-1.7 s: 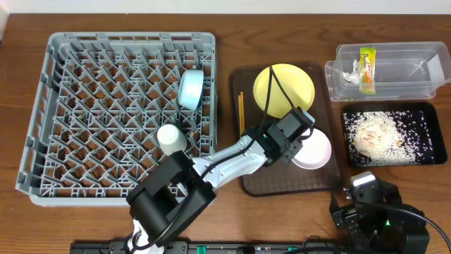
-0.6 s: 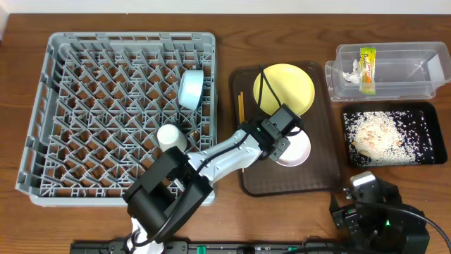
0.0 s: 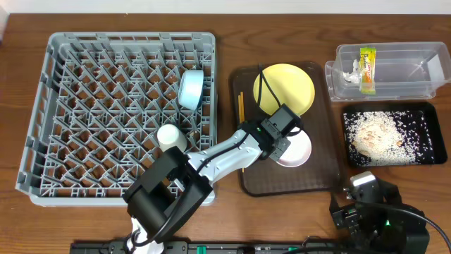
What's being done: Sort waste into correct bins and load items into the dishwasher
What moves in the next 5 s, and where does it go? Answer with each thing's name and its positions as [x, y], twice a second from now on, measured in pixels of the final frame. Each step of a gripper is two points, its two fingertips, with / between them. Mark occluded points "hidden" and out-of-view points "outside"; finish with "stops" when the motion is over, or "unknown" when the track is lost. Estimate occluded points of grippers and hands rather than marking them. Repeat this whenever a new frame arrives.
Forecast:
pink bowl: [292, 147] [282, 136] [260, 103] [202, 49] [130, 32] [138, 46] [133, 53] [147, 58] [152, 63] [154, 69] [158, 71]
robot's left gripper: [271, 137]/[277, 141] [273, 138]/[274, 138] [240, 85]/[241, 86] [175, 42]/[176, 42] [113, 33]/[113, 33] [129, 37]/[130, 37] [121, 43]/[121, 43] [140, 50]/[141, 50] [144, 53]/[144, 53] [146, 59]/[146, 59] [152, 63]/[153, 63]

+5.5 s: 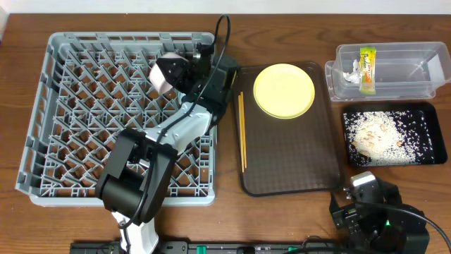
pink bowl: [166, 73] [168, 78] [169, 78] [172, 83] [174, 88] [174, 89] [175, 89] hidden hidden hidden hidden
robot's left gripper: [157, 61]/[162, 66] [156, 60]/[164, 67] [168, 58]/[177, 65] [175, 63]/[187, 71] [187, 68]/[199, 77] [178, 62]/[193, 68] [167, 50]/[186, 55] [147, 38]/[171, 44] [170, 50]/[195, 60] [205, 43]/[231, 55] [227, 55]/[249, 67]

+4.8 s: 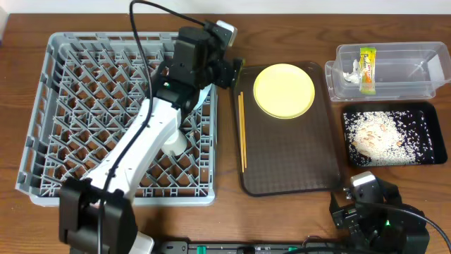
yellow plate: [284, 91] [284, 91] [284, 91] [284, 91] [284, 91] [284, 92] [282, 96] [280, 101] [280, 107] stops
robot's left gripper: [219, 49]/[243, 61] [243, 61]/[265, 74] [252, 80]/[271, 93] [247, 86]/[267, 99] [246, 90]/[265, 102] [246, 93]/[265, 105] [244, 97]/[263, 109] [242, 102]/[260, 113] [242, 100]/[259, 113] [249, 85]/[267, 98] [249, 88]/[266, 100]

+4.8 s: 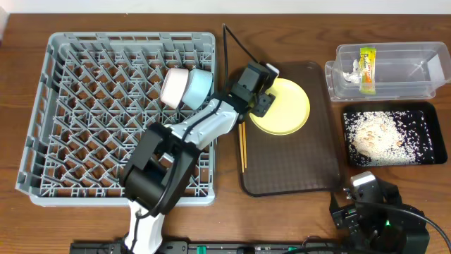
yellow plate: [280, 107] [280, 107] [280, 107] [280, 107] [280, 116] [280, 116] [280, 116] [280, 116] [280, 116] [280, 116] [280, 130]
robot's left gripper: [250, 85]/[268, 98] [245, 86]/[262, 97] [247, 91]/[263, 102] [250, 96]/[260, 103] [255, 100]/[256, 100] [255, 97]/[256, 97] [254, 87]/[256, 88] [241, 99]/[253, 107] [239, 112]/[252, 119] [248, 118]/[260, 126] [251, 123]/[255, 125]

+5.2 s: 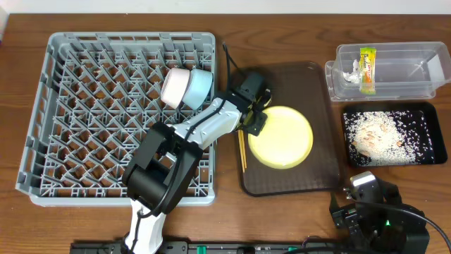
yellow plate: [280, 137] [276, 128] [273, 123] [267, 118] [266, 117] [266, 117] [266, 117] [266, 117] [266, 117] [266, 119] [269, 127]
robot's left gripper: [254, 123]/[254, 124] [251, 112]/[252, 112] [247, 105]/[247, 105] [235, 87]/[236, 87] [228, 95]/[242, 101] [232, 103]/[246, 110] [229, 110]/[243, 117] [229, 114]/[243, 121] [229, 117]/[242, 123] [235, 118]/[240, 120] [239, 119]/[240, 119]

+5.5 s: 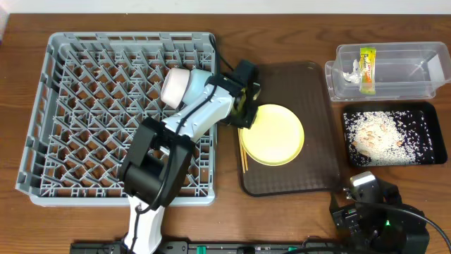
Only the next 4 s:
robot's left gripper: [244, 121]/[244, 122] [244, 118]/[247, 119] [239, 116]/[250, 120] [232, 96]/[244, 101] [228, 85]/[242, 91] [228, 86]/[242, 92] [227, 86]/[242, 92] [223, 84]/[243, 93] [219, 80]/[241, 90]
robot's right gripper: [333, 193]/[372, 179] [333, 193]/[372, 179] [333, 193]/[372, 179] [333, 193]/[372, 179] [333, 193]/[372, 179] [333, 193]/[372, 179] [326, 184]/[366, 167] [304, 189]/[338, 165] [304, 175]/[334, 163]

